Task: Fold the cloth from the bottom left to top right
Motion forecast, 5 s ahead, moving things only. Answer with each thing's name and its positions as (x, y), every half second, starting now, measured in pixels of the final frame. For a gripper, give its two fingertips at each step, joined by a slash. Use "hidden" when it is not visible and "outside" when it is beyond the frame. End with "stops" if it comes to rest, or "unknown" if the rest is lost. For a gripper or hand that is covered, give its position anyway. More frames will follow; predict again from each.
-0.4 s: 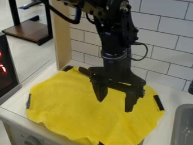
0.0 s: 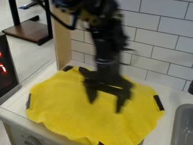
yellow cloth: (95, 106) (95, 106) (95, 106) (95, 106) (95, 106) (96, 106) (96, 106) (99, 107) (109, 108) (116, 107) (117, 107)
black robot gripper: (91, 103)/(118, 113) (66, 102)/(92, 108) (41, 102)/(67, 104) (20, 102)/(47, 101) (10, 105)/(37, 103) (16, 108)/(36, 106) (25, 107)/(35, 106) (36, 105)/(40, 104) (67, 92)/(71, 92) (101, 87)/(105, 87) (104, 95)/(111, 96)

